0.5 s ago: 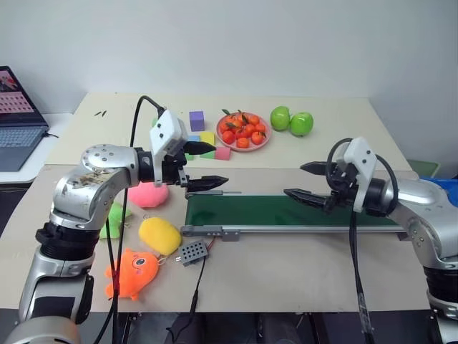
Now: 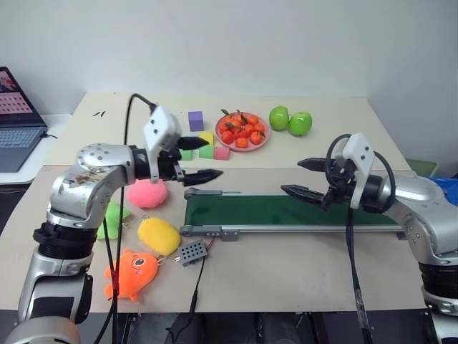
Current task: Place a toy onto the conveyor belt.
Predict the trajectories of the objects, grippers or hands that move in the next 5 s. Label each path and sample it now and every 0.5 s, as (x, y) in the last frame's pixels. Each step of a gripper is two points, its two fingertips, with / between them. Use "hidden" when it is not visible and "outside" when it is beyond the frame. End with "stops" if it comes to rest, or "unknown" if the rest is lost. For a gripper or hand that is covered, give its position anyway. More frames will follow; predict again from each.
orange mango plush toy: hidden hidden (67, 211) (64, 214) (66, 212) (73, 206) (54, 185) (167, 73) (208, 185) (217, 193) (213, 202)
left gripper: (209, 143)/(223, 172) (140, 170)/(142, 197) (71, 198)/(61, 223) (44, 208)/(41, 232) (49, 214)/(59, 238) (67, 201)/(71, 217) (51, 186)/(56, 196) (166, 74)/(163, 89) (203, 178)/(202, 188) (218, 191)/(211, 193) (210, 201)/(206, 205)
right gripper: (297, 163)/(281, 187) (265, 163)/(257, 190) (233, 163)/(234, 194) (233, 162)/(235, 193) (242, 159)/(243, 191) (250, 157)/(250, 188) (251, 155)/(249, 186) (249, 151)/(245, 182) (258, 145)/(250, 175) (264, 143)/(255, 172) (270, 142)/(260, 171)

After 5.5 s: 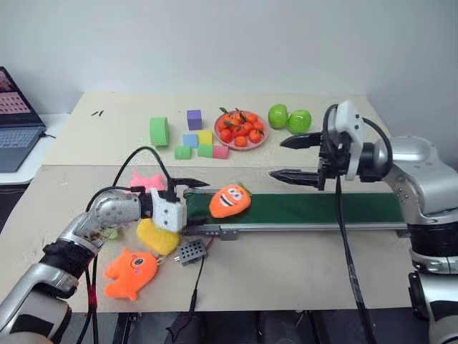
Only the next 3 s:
orange mango plush toy: (230, 201) (272, 200) (314, 200) (356, 201) (397, 201) (432, 201) hidden
left gripper: (210, 184)/(208, 219) (195, 156)/(201, 187) (200, 145)/(211, 171) (211, 137)/(225, 163) (216, 132)/(231, 158) (215, 133)/(229, 161) (211, 133)/(225, 161)
right gripper: (280, 144)/(269, 173) (318, 163)/(306, 189) (334, 160)/(321, 186) (336, 148)/(320, 174) (336, 149)/(319, 175) stops

